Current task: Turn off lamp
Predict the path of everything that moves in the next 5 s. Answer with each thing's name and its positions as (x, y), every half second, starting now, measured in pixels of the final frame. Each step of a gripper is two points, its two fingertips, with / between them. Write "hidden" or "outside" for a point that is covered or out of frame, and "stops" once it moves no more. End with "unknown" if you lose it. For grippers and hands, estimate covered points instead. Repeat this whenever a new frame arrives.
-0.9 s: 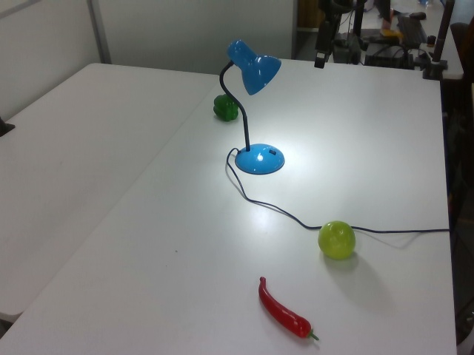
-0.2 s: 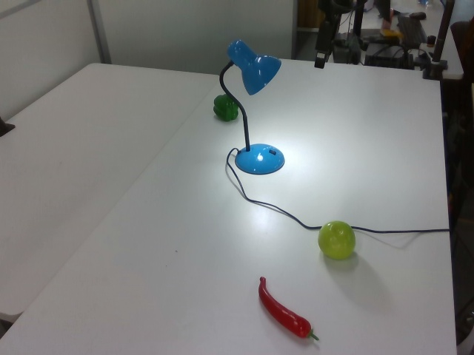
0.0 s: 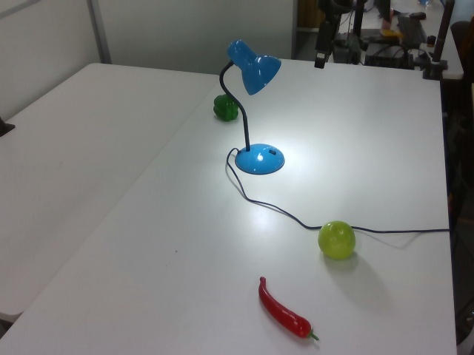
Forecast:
gripper: (325, 55)/(318, 67) (325, 56)/(318, 68) (321, 65)/(319, 69) (320, 70)/(320, 70) (324, 86)/(324, 86) (323, 110)/(323, 110) (315, 127)/(315, 127) (299, 140)/(299, 140) (287, 140)/(287, 140) (278, 144)/(278, 144) (276, 149)/(276, 149)

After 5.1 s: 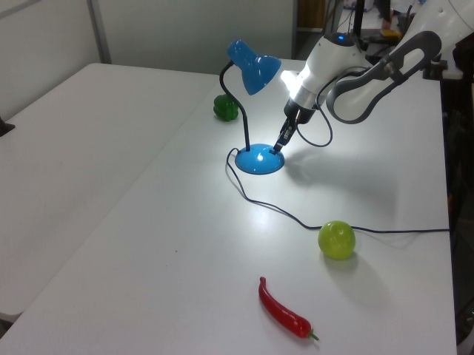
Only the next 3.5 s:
gripper: (276, 149)/(276, 149) (276, 151)/(276, 151) (277, 152)/(277, 152) (288, 154)/(288, 154) (314, 134)/(311, 142) (336, 98)/(327, 114) (348, 63)/(338, 77) (339, 57)/(330, 70)

